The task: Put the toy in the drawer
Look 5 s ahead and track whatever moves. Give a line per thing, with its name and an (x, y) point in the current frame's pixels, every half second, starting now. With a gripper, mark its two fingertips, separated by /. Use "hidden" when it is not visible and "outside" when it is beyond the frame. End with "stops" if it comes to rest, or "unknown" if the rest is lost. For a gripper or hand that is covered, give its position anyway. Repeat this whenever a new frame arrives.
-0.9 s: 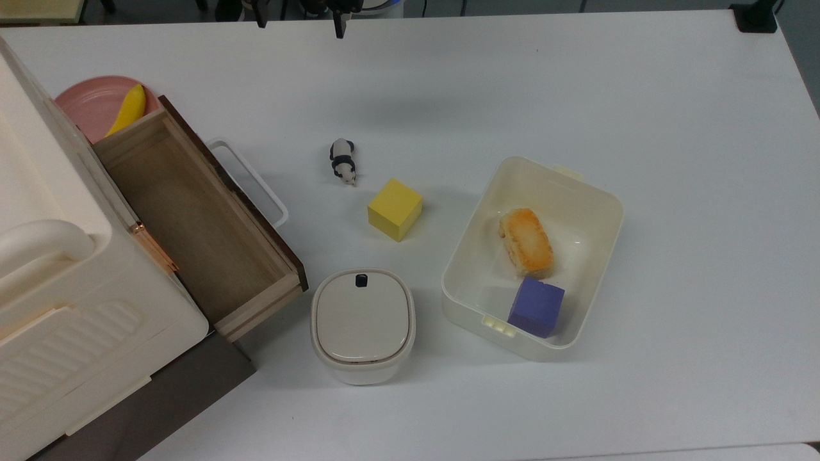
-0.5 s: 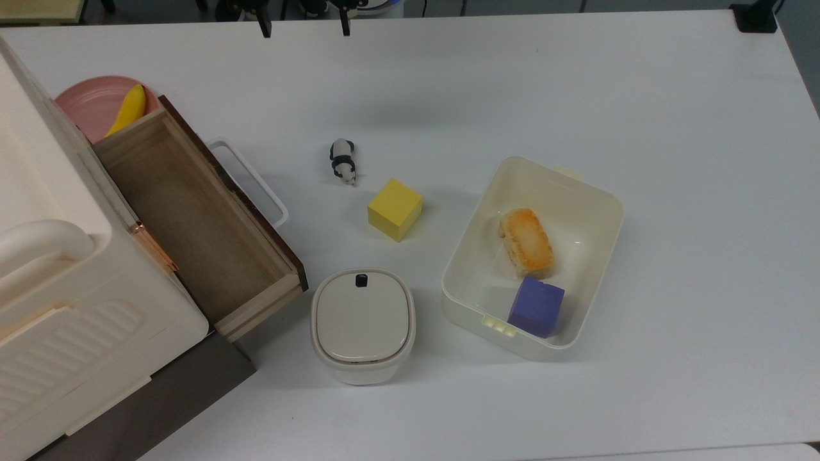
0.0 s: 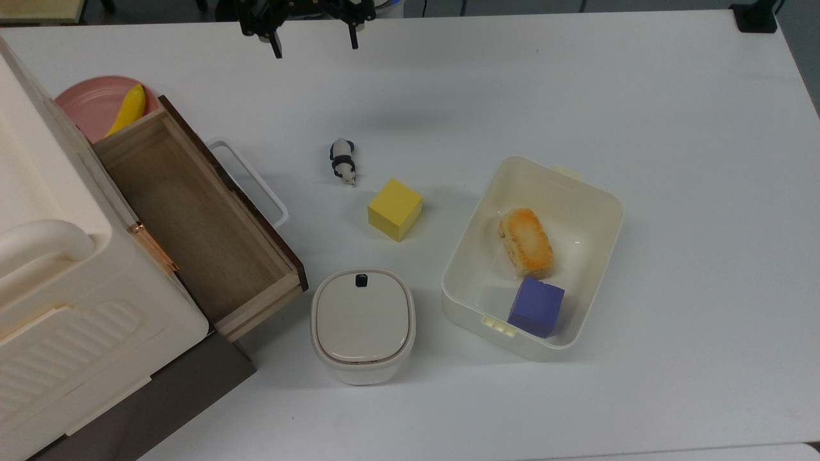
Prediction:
black and white panda toy: (343, 161) (343, 161) (343, 161) (343, 161) (341, 162) (329, 169) (317, 181) (285, 177) (211, 167) (178, 164) hidden
gripper: (281, 53)/(350, 44) (298, 92)/(362, 87) (309, 122)/(367, 120) (309, 154)/(362, 153) (318, 167)/(350, 166) (321, 171)/(343, 170) (305, 188)/(331, 190) (274, 187)/(303, 191) (187, 172)/(215, 180) (159, 169)/(186, 178) (146, 163)/(196, 178)

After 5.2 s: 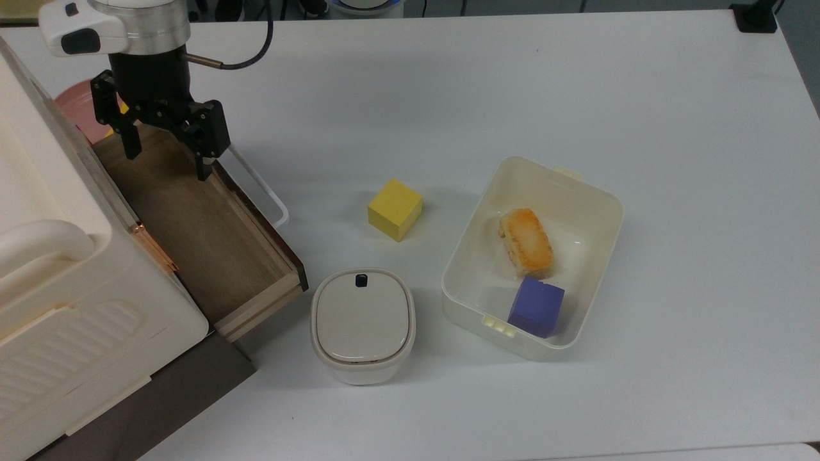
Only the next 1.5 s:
gripper: (138, 157)/(202, 177) (182, 138)/(246, 154) (317, 55)/(389, 58) (286, 55)/(355, 66)

